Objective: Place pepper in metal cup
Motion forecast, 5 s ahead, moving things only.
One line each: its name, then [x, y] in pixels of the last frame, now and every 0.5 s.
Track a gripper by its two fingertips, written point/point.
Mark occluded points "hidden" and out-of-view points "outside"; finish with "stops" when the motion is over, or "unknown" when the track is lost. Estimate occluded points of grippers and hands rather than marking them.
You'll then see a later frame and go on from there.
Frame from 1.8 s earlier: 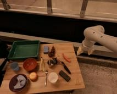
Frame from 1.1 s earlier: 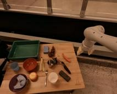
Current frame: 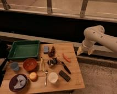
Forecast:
robot's right gripper: [79, 54]/[90, 54] [79, 54]/[90, 54] [71, 53]/[82, 50] [65, 55]/[75, 51] [65, 55]/[74, 52] [63, 57]/[72, 53] [63, 58]/[72, 54] [64, 58]/[72, 54] [63, 58]/[71, 54] [62, 58]/[69, 55] [65, 57]/[67, 56]

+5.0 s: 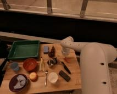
red chili pepper: [67, 59] [66, 58] [65, 56] [62, 56] [57, 56] [52, 57] [46, 58] [46, 59] [45, 59] stops
robot's right gripper: [65, 57]/[67, 56] [66, 56]/[66, 56] [66, 53]/[67, 53] [63, 54]/[63, 53] [57, 54]/[58, 53] [52, 54]/[53, 54] [46, 57]/[47, 56] [46, 57]/[46, 57] [45, 58]/[46, 57] [43, 57]/[44, 57] [45, 58]/[45, 57]

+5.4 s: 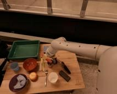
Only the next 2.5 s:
red chili pepper: [46, 58] [47, 59] [47, 60] [48, 60] [50, 61] [51, 61]
robot's right gripper: [46, 57]/[47, 56] [47, 57]/[47, 56] [47, 58]/[47, 58] [46, 60]/[50, 57] [46, 61]/[53, 56] [47, 61]/[53, 56]

